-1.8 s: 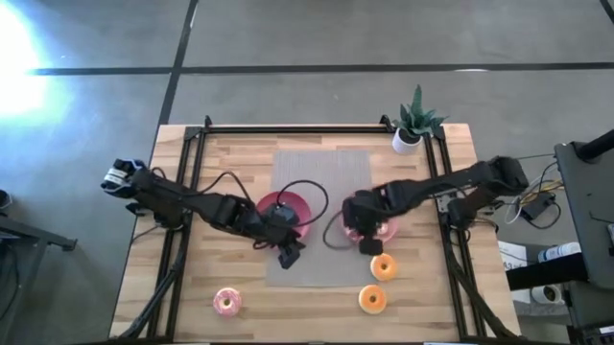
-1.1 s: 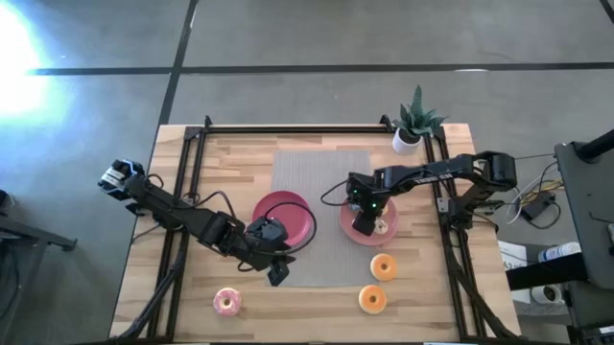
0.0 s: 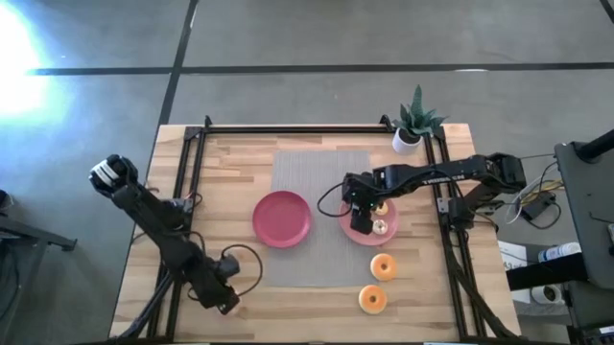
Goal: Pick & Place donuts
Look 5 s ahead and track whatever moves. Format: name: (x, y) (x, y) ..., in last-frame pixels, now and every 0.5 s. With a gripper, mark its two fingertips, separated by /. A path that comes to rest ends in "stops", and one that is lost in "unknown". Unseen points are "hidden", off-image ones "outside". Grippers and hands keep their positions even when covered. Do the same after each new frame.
pink sprinkled donut: (227, 302) (227, 302) (228, 304) (252, 277) (267, 215) stops
white donut with purple stripes: (384, 267) (384, 267) (384, 267) (384, 267) (384, 267) (384, 267) (384, 267) (384, 267) (381, 259) (374, 241) (344, 194)
robot's left gripper: (230, 296)/(235, 303) (223, 293)/(227, 300) (226, 299)/(230, 306) (254, 272)/(254, 272) (267, 211)/(268, 211) (253, 205)/(260, 211) (266, 215)/(272, 223) (266, 219)/(272, 227) (267, 216)/(273, 224) (269, 218)/(275, 226) (283, 217)/(289, 227)
robot's right gripper: (353, 216)/(355, 206) (354, 219)/(356, 210) (354, 219)/(356, 210) (350, 216)/(352, 206) (357, 221)/(359, 211) (368, 242)/(369, 231) (393, 279)/(390, 267) (390, 282)/(388, 271) (380, 276)/(380, 269) (381, 249)/(381, 249) (344, 197)/(344, 197)

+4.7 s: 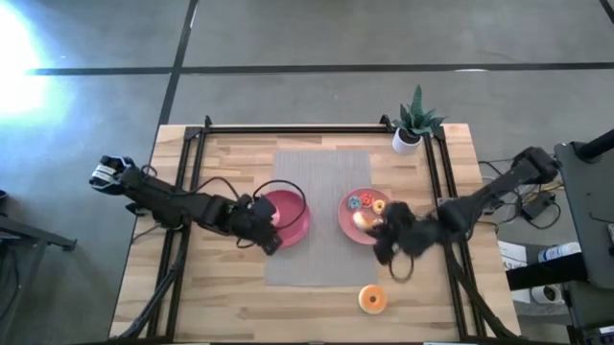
white donut with purple stripes: (366, 219) (332, 190) (305, 186) (293, 180) (290, 179) (289, 181) (289, 188) (287, 196) (286, 201) (293, 210) (292, 210)
robot's left gripper: (274, 220)/(280, 228) (286, 208)/(292, 219) (289, 197)/(297, 208) (272, 184)/(282, 192) (277, 183)/(287, 191) (278, 183)/(286, 189) (282, 187)/(283, 188) (283, 206)/(284, 206) (287, 213)/(290, 216) (281, 210)/(287, 219) (281, 220)/(286, 230)
robot's right gripper: (367, 230)/(367, 230) (336, 193)/(336, 193) (310, 186)/(310, 187) (296, 183)/(296, 183) (293, 179)/(293, 179) (292, 184)/(292, 184) (299, 192)/(301, 195) (333, 180)/(339, 179) (333, 183)/(339, 182) (356, 236)/(359, 228) (385, 296)/(381, 284)

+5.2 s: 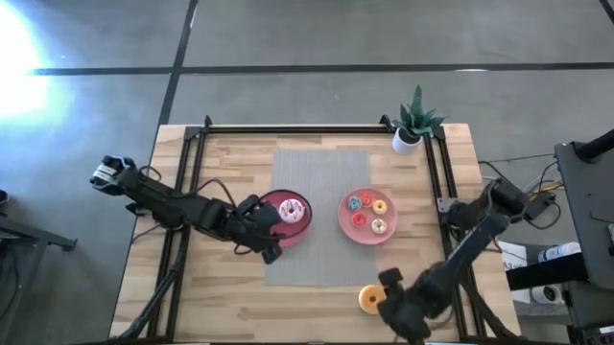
chocolate frosted donut: (372, 299) (370, 283) (369, 267) (358, 240) (335, 199) (315, 182) (308, 181) (306, 182) (301, 186) (290, 204) (280, 223)
robot's left gripper: (281, 222)/(286, 233) (280, 223)/(285, 234) (280, 223)/(285, 234) (291, 227)/(295, 238) (291, 193)/(300, 204) (298, 189)/(308, 198) (298, 183)/(308, 192) (302, 182)/(306, 187) (294, 186)/(295, 186) (276, 229)/(276, 230) (276, 228)/(276, 229)
robot's right gripper: (392, 314)/(387, 302) (378, 318)/(374, 305) (377, 293)/(377, 289) (351, 225)/(351, 225) (341, 181)/(341, 181) (313, 179)/(313, 179) (309, 178)/(309, 178) (306, 183)/(307, 183) (335, 195)/(339, 192) (362, 186)/(366, 183) (353, 195)/(358, 191)

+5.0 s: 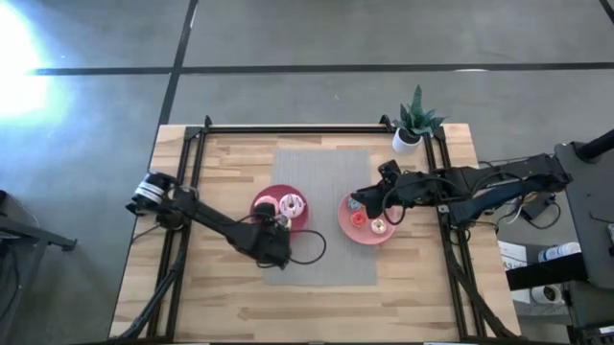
robot's left gripper: (276, 227)/(276, 228) (278, 226)/(278, 235) (273, 227)/(274, 238) (291, 244)/(289, 255) (273, 212)/(270, 221) (253, 214)/(249, 222) (246, 210)/(241, 219) (238, 212)/(233, 222) (241, 207)/(239, 219) stops
robot's right gripper: (352, 195)/(357, 192) (352, 196)/(357, 193) (357, 194)/(360, 190) (362, 221)/(362, 214) (383, 211)/(382, 205) (383, 215)/(384, 211) stops

